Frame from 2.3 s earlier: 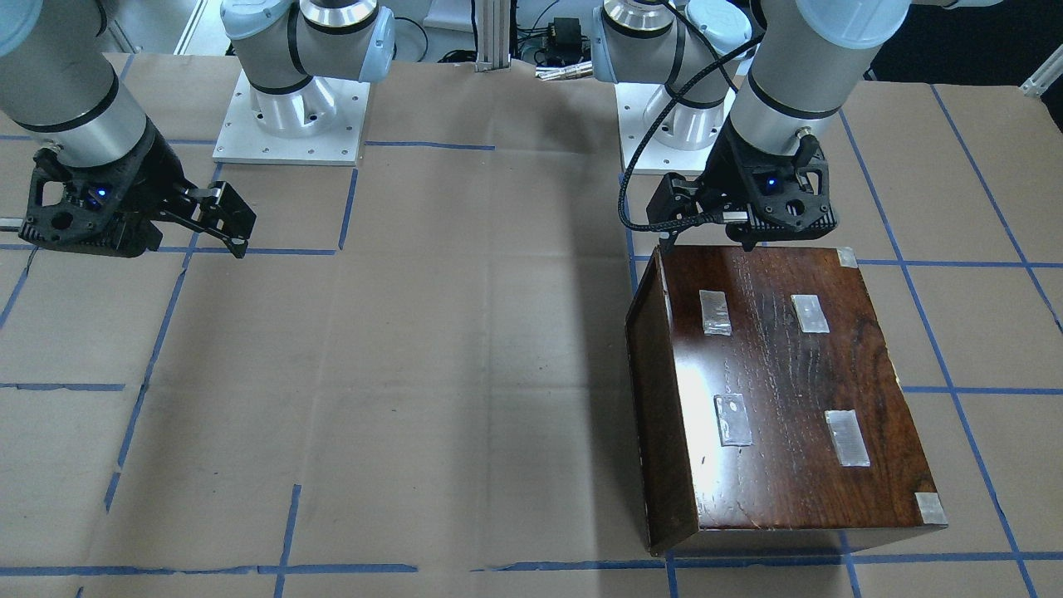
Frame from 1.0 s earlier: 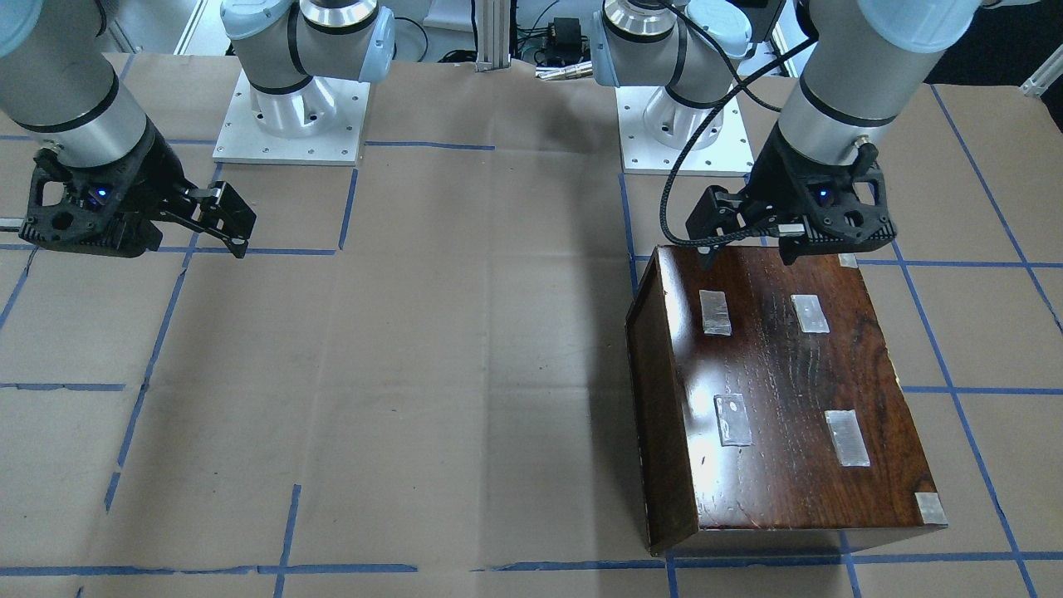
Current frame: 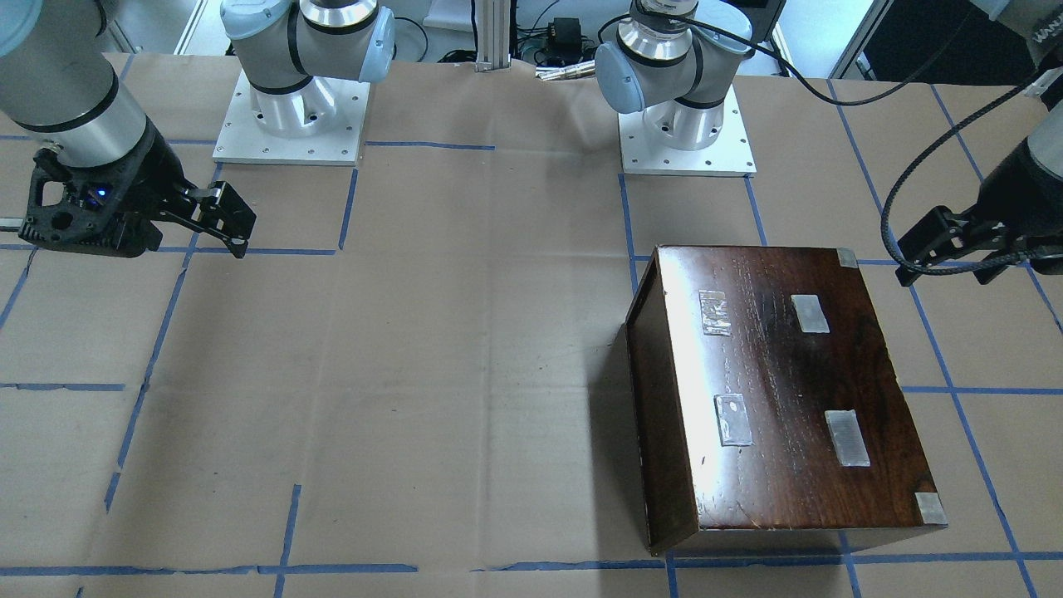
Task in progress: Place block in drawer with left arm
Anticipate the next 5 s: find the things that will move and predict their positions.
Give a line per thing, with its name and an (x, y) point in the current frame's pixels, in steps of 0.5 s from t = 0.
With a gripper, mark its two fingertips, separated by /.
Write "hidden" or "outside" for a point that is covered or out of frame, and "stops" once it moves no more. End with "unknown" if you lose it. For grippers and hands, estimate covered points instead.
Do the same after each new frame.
robot's left gripper: (975, 280)/(903, 282) (1026, 319)/(962, 320) (1011, 342)/(954, 340) (979, 346)/(928, 335) (953, 354)/(905, 342) (936, 366)/(891, 354) (927, 373)/(883, 362) (927, 384)/(883, 374) (928, 391)/(884, 380) (938, 399)/(893, 389) (953, 399)/(907, 389)

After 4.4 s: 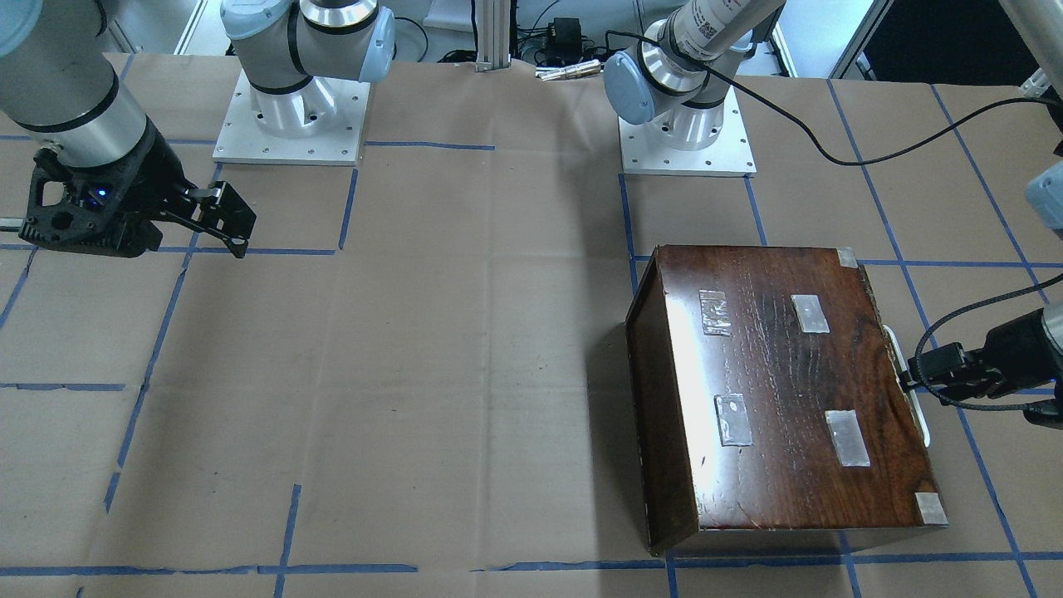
light wooden drawer: (807, 392) (819, 392) (840, 392) (861, 392) (879, 392) (891, 392) (904, 392) stops
robot's left gripper: (937, 398)/(892, 388) (951, 399)/(905, 390) (972, 392)/(925, 384) (989, 393)/(942, 386) (1008, 394)/(962, 388) (1037, 396)/(990, 389) (1061, 387)/(1012, 381) outside outside outside outside

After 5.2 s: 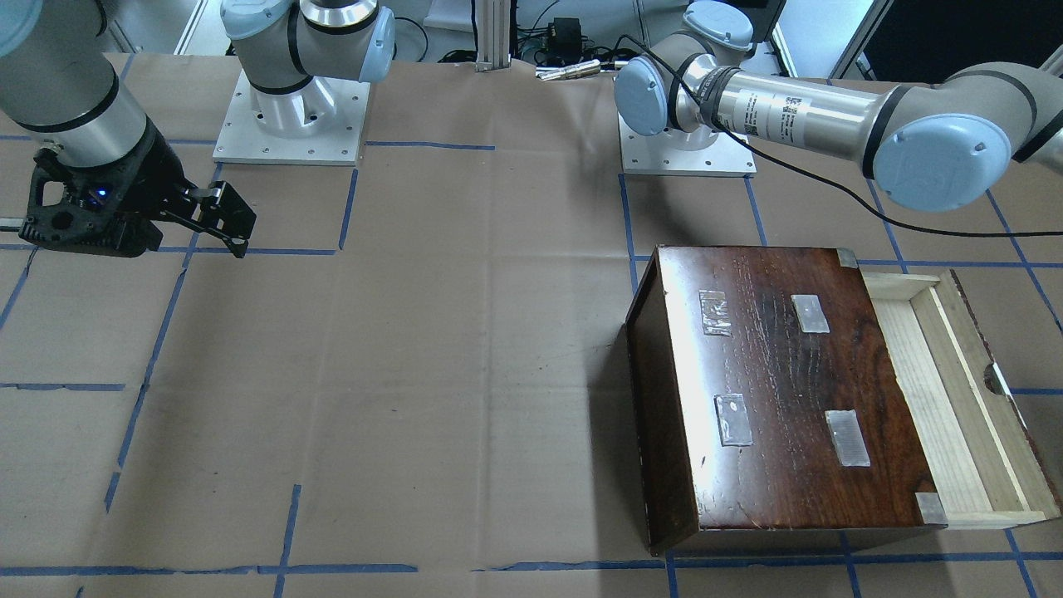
yellow block: hidden hidden hidden hidden hidden hidden hidden (1025, 347) (981, 354) (937, 361) (924, 366)
robot's left gripper: outside outside outside outside outside outside outside (1029, 330)/(997, 334) (965, 345)/(933, 349) (940, 358)/(908, 360) (957, 363)/(909, 366)

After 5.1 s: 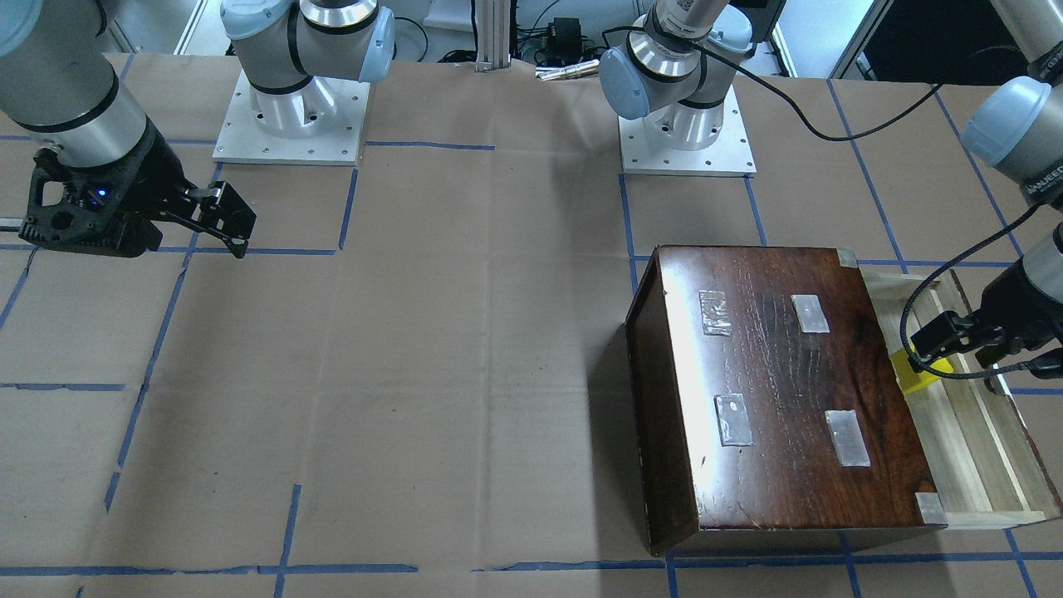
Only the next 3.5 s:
robot's left gripper: (973, 363)/(914, 366) (1006, 329)/(938, 334) (1041, 306)/(972, 311) (1037, 307)/(968, 311) (971, 290)/(899, 296) (857, 258)/(782, 263) (754, 236)/(678, 237) (744, 224)/(670, 224)

